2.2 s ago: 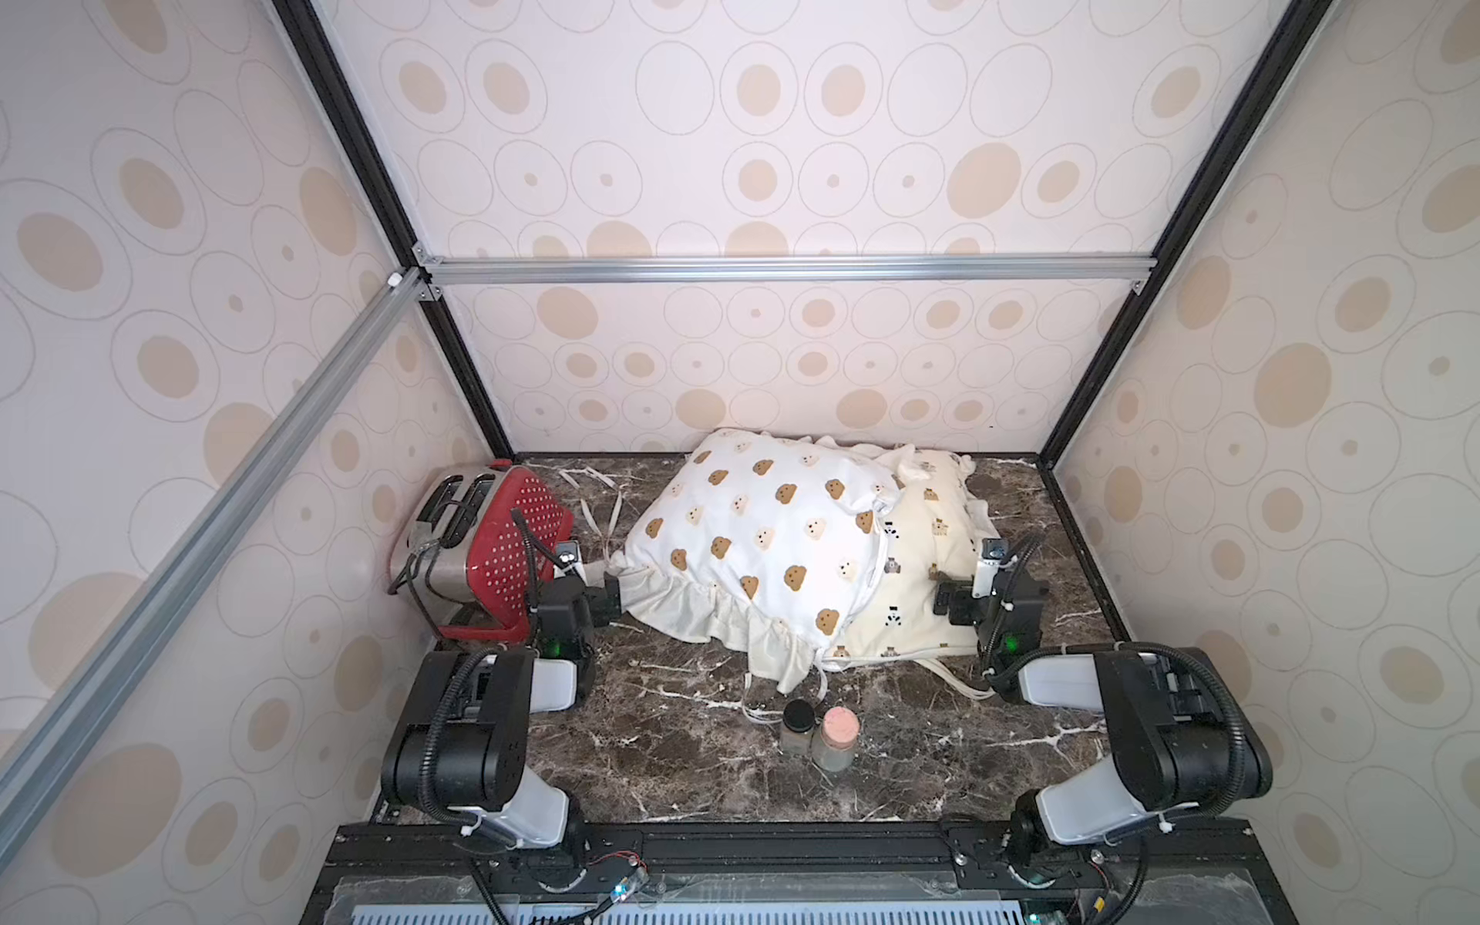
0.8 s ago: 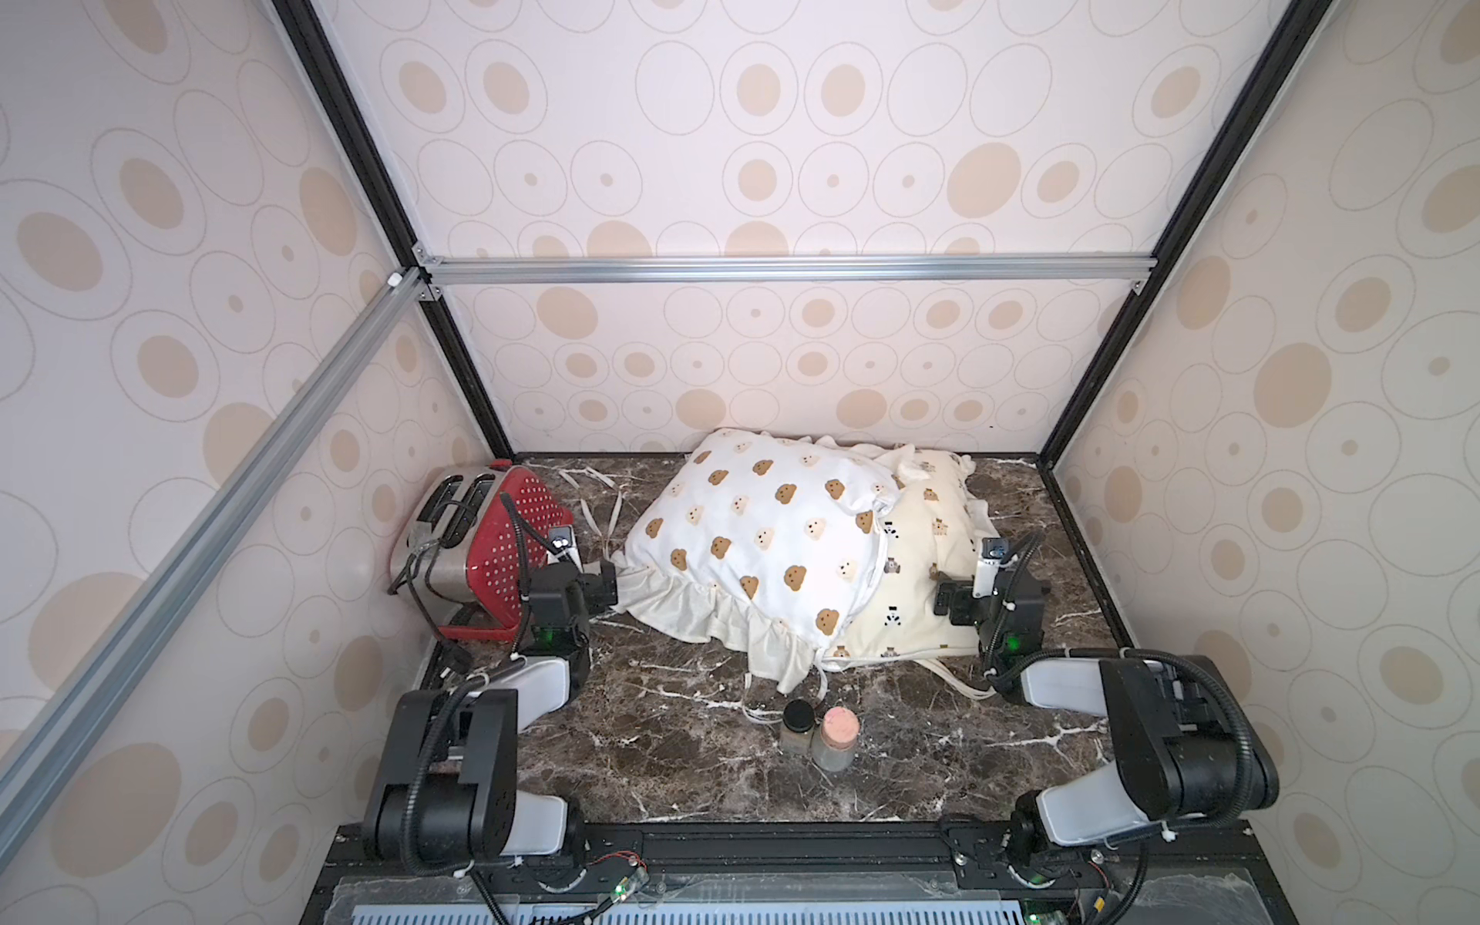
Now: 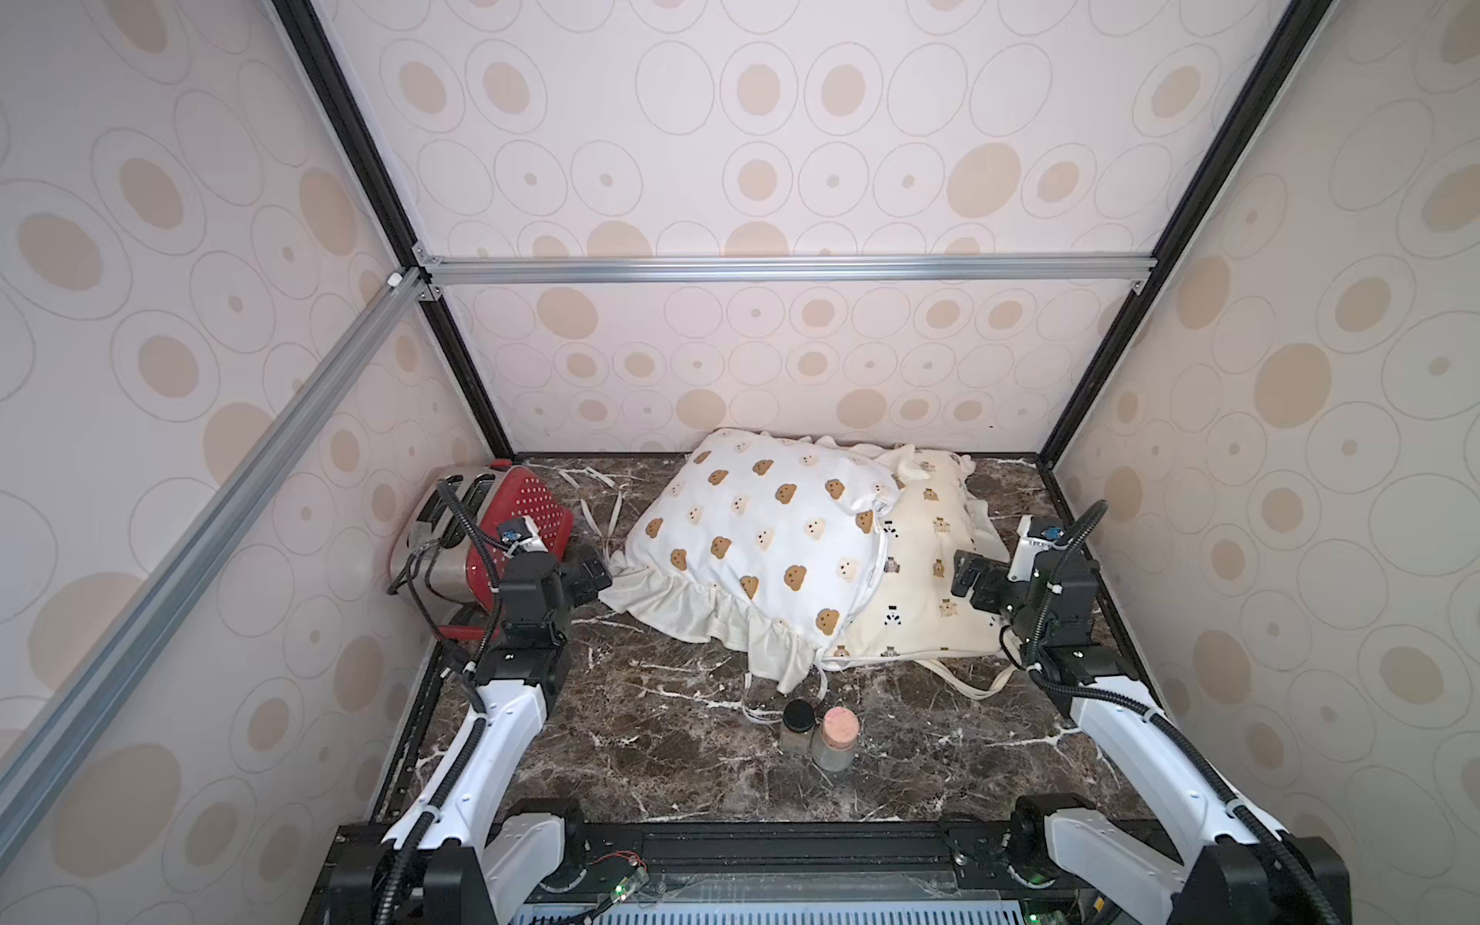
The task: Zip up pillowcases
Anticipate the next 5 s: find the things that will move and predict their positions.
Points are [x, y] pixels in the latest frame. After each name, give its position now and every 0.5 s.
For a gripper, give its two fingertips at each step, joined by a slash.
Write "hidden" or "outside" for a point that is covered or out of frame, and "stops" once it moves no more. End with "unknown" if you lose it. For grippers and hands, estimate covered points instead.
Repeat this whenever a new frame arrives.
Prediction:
white bear-print pillow: [758, 541] [758, 541] [758, 541] [758, 541] [758, 541] [758, 541] [758, 541] [756, 541] [749, 541] [738, 540] [728, 539]
robot's left gripper: [535, 570]/[591, 544] [534, 616]/[581, 574] [622, 634]/[666, 598] [734, 636]/[776, 616] [785, 630]/[813, 615] [791, 639]/[815, 621] [796, 643]/[815, 628] [806, 625]/[807, 624] [784, 619]/[785, 618] [733, 619]/[734, 618] [711, 626]/[712, 625]
robot's right gripper: [957, 554]/[1014, 568] [931, 589]/[979, 611] [888, 590]/[932, 607] [874, 592]/[917, 612] [869, 579]/[910, 602] [869, 575]/[909, 598] [869, 575]/[910, 597] [871, 573]/[912, 596] [885, 539]/[927, 567] [873, 507]/[911, 540] [857, 492]/[889, 519]

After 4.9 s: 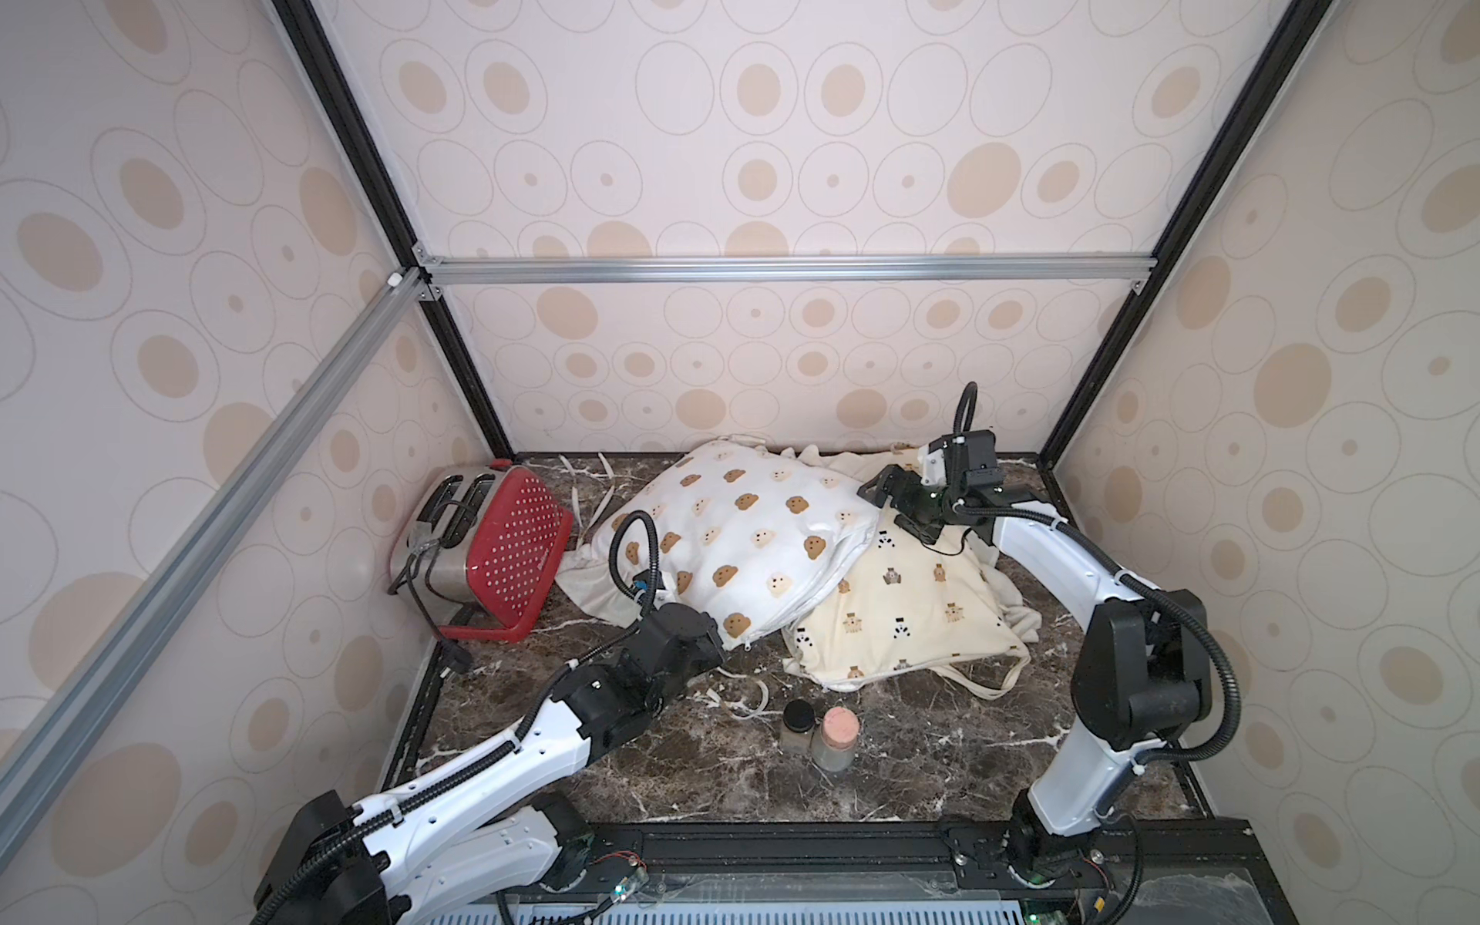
white bear-print pillow: [728, 539] [728, 536] [739, 524] [753, 524] [749, 537] stops
robot's left gripper: [712, 625]/[713, 624] [709, 620]/[711, 619] [680, 592]/[681, 592] [676, 589]/[677, 589] [681, 607]/[682, 606] [682, 611]/[683, 610] [684, 612]/[685, 612] [684, 612]/[686, 611] [684, 616]/[690, 613] [668, 662]/[684, 645] [667, 666]/[679, 642]
robot's right gripper: [858, 492]/[893, 520] [854, 494]/[869, 506] [873, 473]/[875, 475] [882, 529]/[889, 533] [875, 522]/[907, 534] [770, 612]/[804, 603] [716, 682]/[751, 664] [701, 681]/[735, 666] [714, 649]/[746, 641] stops

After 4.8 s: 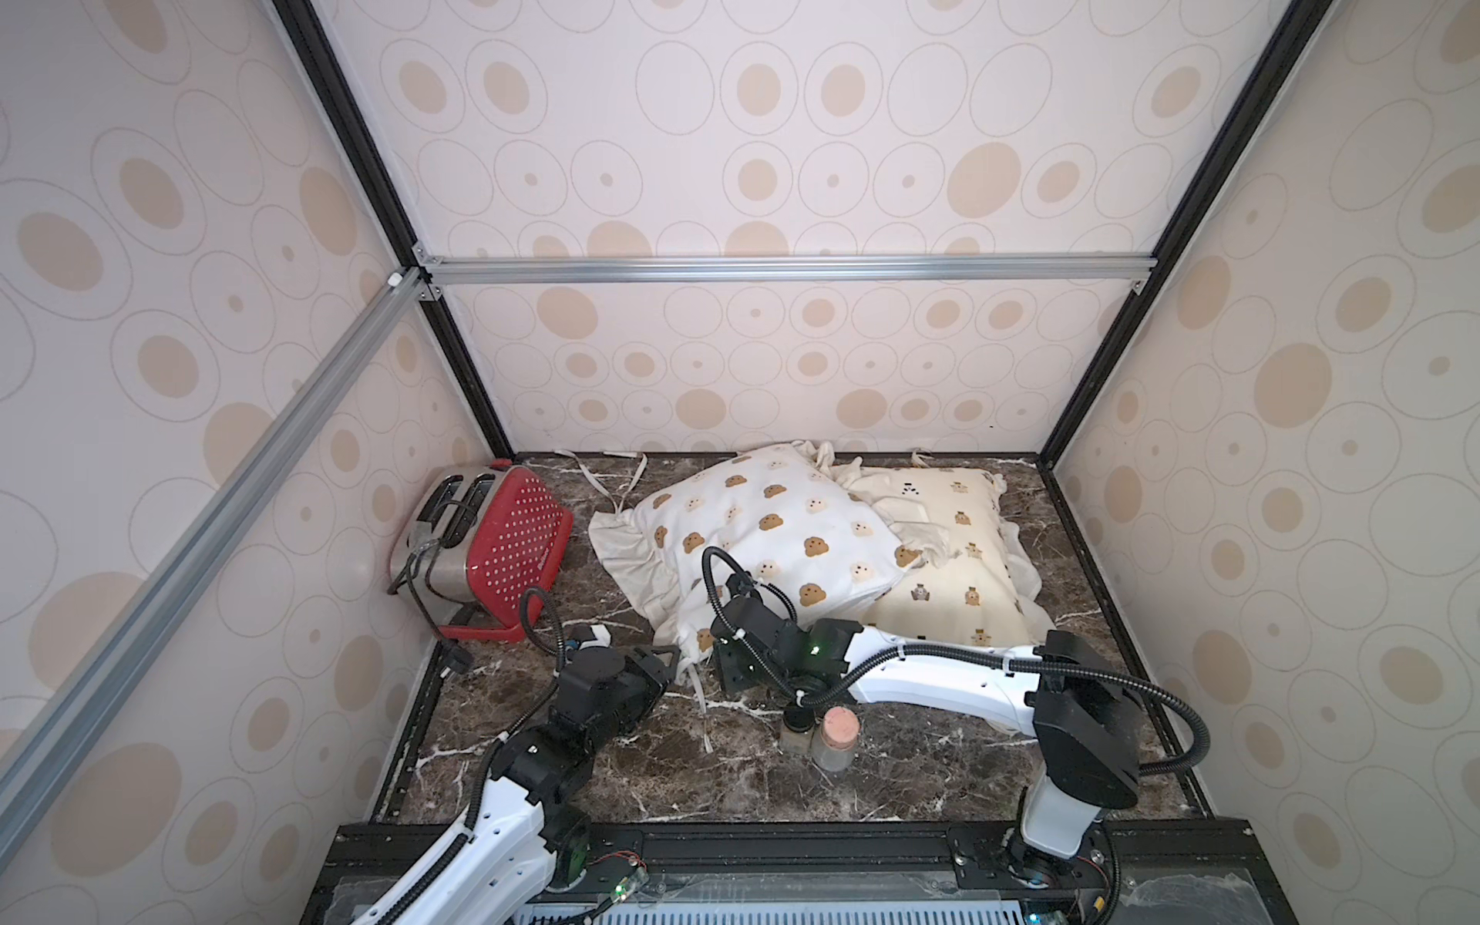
robot's left gripper: [665, 673]/[678, 652] [677, 655]/[687, 634] [692, 637]/[692, 636] [691, 624]/[692, 623] [695, 622]/[696, 621] [697, 623]/[697, 622] [697, 622]/[698, 622] [697, 623]/[698, 622] [694, 617]/[695, 616] [676, 610]/[677, 610] [661, 614]/[661, 613]
robot's right gripper: [713, 659]/[743, 650] [714, 656]/[744, 647] [715, 657]/[745, 649] [722, 677]/[749, 668] [709, 680]/[731, 670] [705, 669]/[721, 661] [707, 653]/[719, 647] [711, 649]/[714, 648] [722, 647]/[723, 646] [741, 639]/[742, 639] [777, 638]/[779, 638]

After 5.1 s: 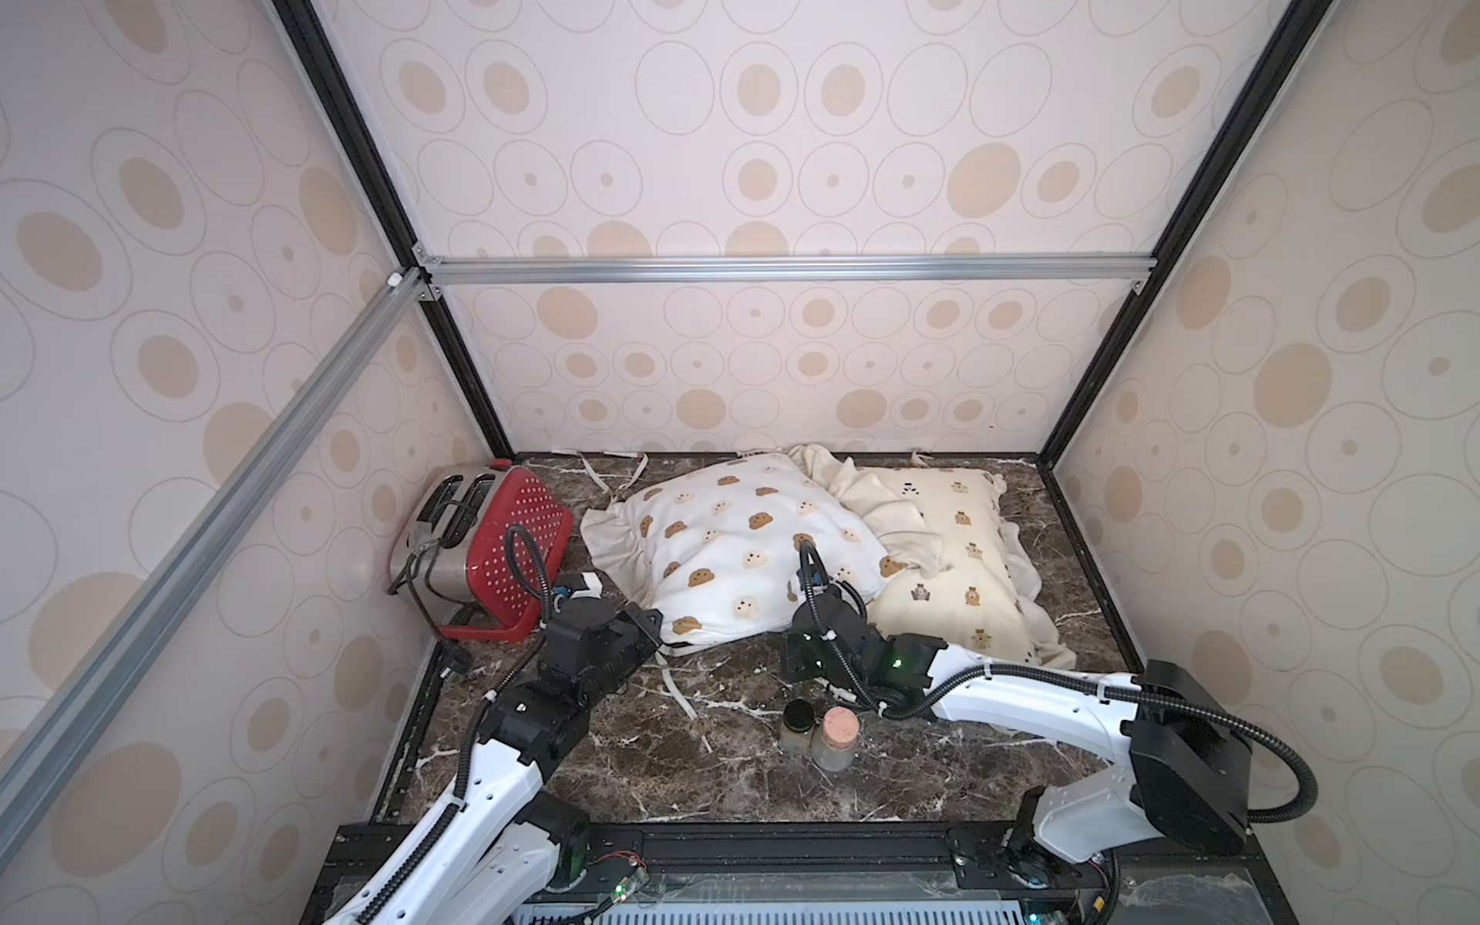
white bear-print pillow: [742, 543] [731, 546] [718, 541] [700, 530] [670, 536] [664, 549] [654, 564] [651, 562] [650, 562] [652, 560] [666, 555]
cream panda-print pillow: [918, 580] [918, 580] [918, 580] [918, 580] [918, 580] [918, 580] [918, 580] [918, 580] [918, 580] [918, 578] [934, 555]
robot's left gripper: [657, 616]/[658, 615] [639, 614]/[640, 613] [618, 611]/[619, 610] [593, 552]/[594, 551] [550, 529]/[552, 528] [554, 564]/[565, 554] [564, 572]/[596, 545] [743, 603]/[776, 592] [805, 623]/[836, 617] [811, 653]/[838, 652] [844, 618]/[867, 616]
robot's right gripper: [783, 636]/[785, 635] [816, 623]/[817, 623] [856, 602]/[857, 602] [821, 576]/[823, 576] [729, 629]/[731, 628] [701, 661]/[710, 657] [723, 632]/[758, 619] [797, 618]/[843, 614] [822, 606]/[872, 605] [832, 600]/[879, 598] [848, 594]/[897, 592]

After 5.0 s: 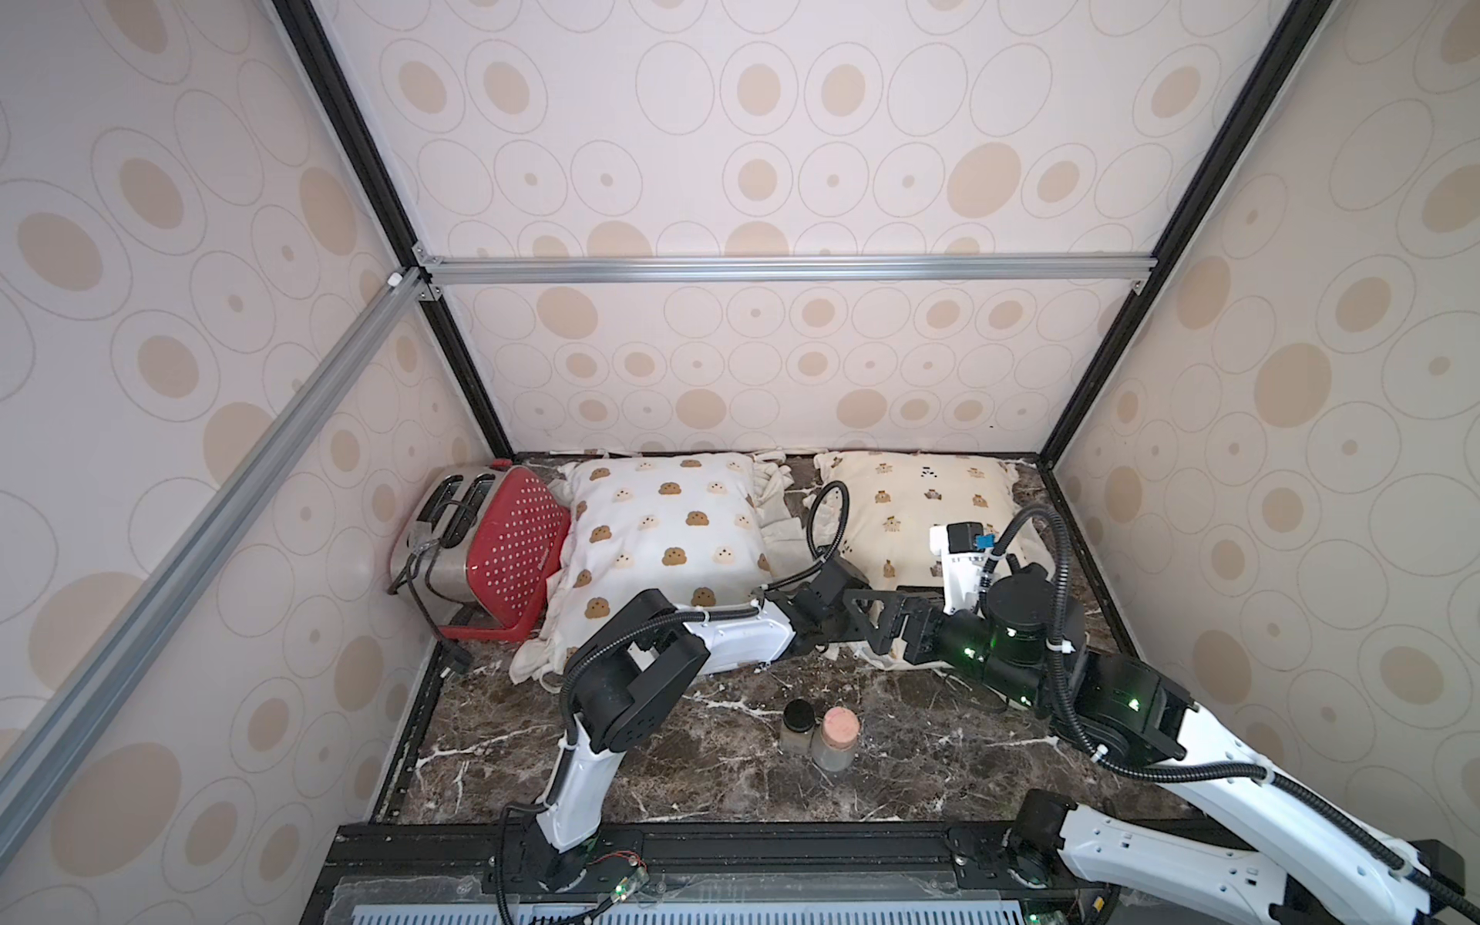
robot's left gripper: [844, 618]/[867, 616] [810, 614]/[842, 609] [760, 635]/[797, 627] [808, 636]/[841, 623] [822, 637]/[850, 622] [831, 638]/[852, 625] [838, 638]/[850, 630] [849, 629]/[850, 628] [854, 619]/[855, 619] stops
robot's right gripper: [848, 594]/[897, 592] [851, 589]/[900, 586] [855, 577]/[902, 572] [849, 592]/[900, 588] [879, 655]/[935, 663] [872, 676]/[913, 687] [874, 680]/[901, 690] [863, 675]/[882, 683] [853, 664]/[872, 670] [854, 655]/[871, 658] [852, 656]/[868, 655]

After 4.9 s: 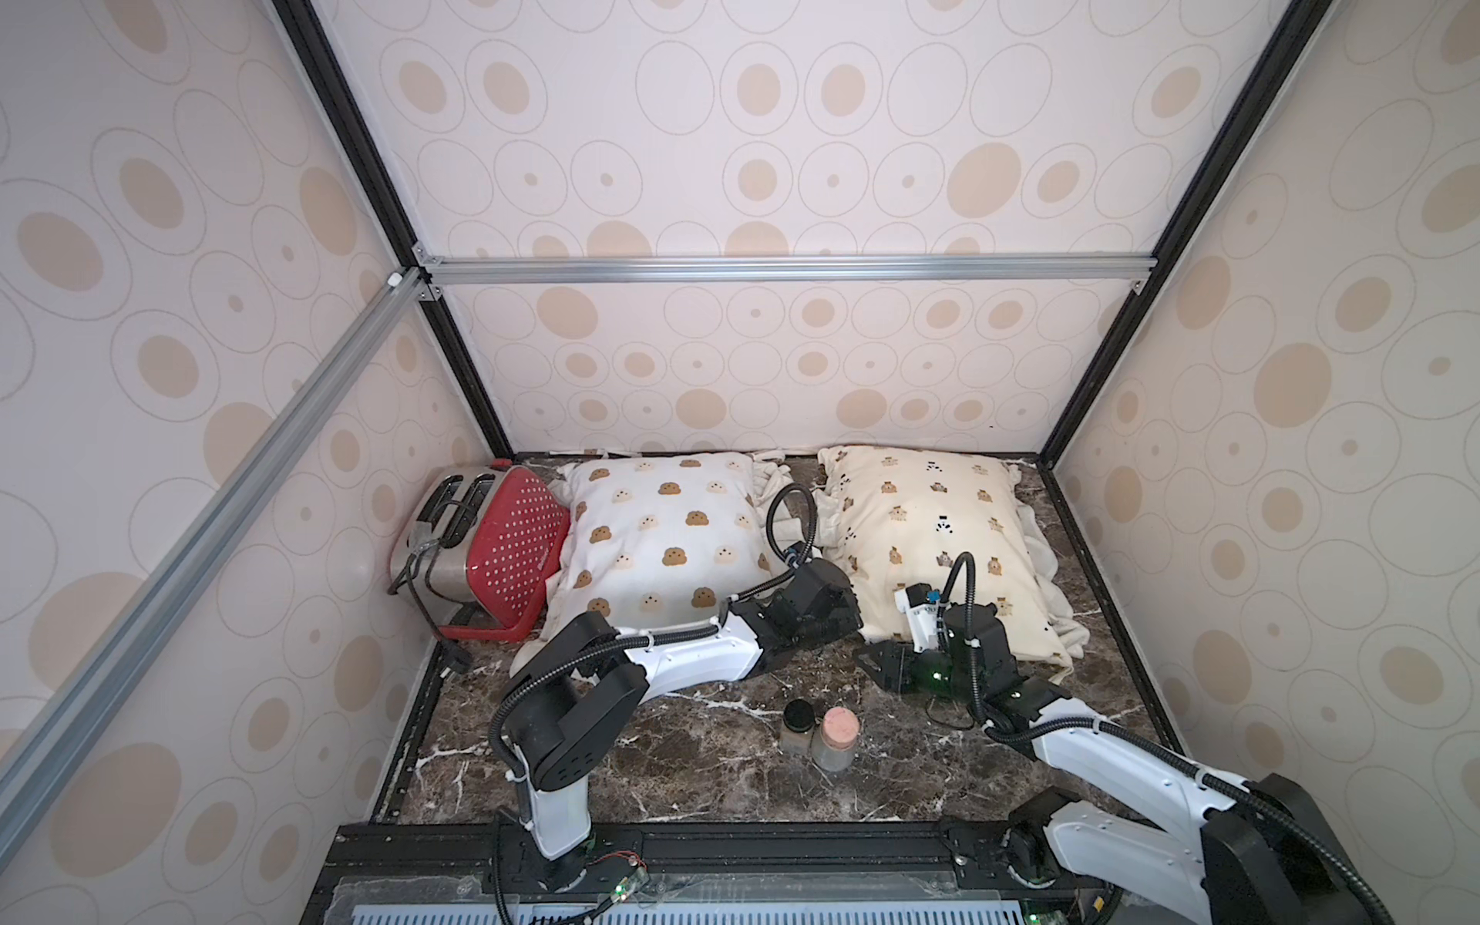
robot's left gripper: [857, 610]/[858, 610] [857, 610]/[858, 609] [857, 609]/[858, 609] [858, 610]/[859, 610] [858, 608]/[860, 607] [858, 606]/[860, 605] [855, 603]/[856, 602] [849, 603]/[850, 602] [836, 603]/[837, 602] [826, 602]/[827, 602] [821, 601]/[822, 601]
robot's right gripper: [853, 654]/[869, 654] [850, 654]/[866, 651] [848, 644]/[860, 641] [852, 637]/[860, 636] [857, 637]/[859, 637] [865, 637]/[867, 637] [876, 645]/[878, 645] [895, 650]/[897, 650] [913, 656]/[915, 656] [932, 657]/[933, 658] [943, 666]/[944, 667]

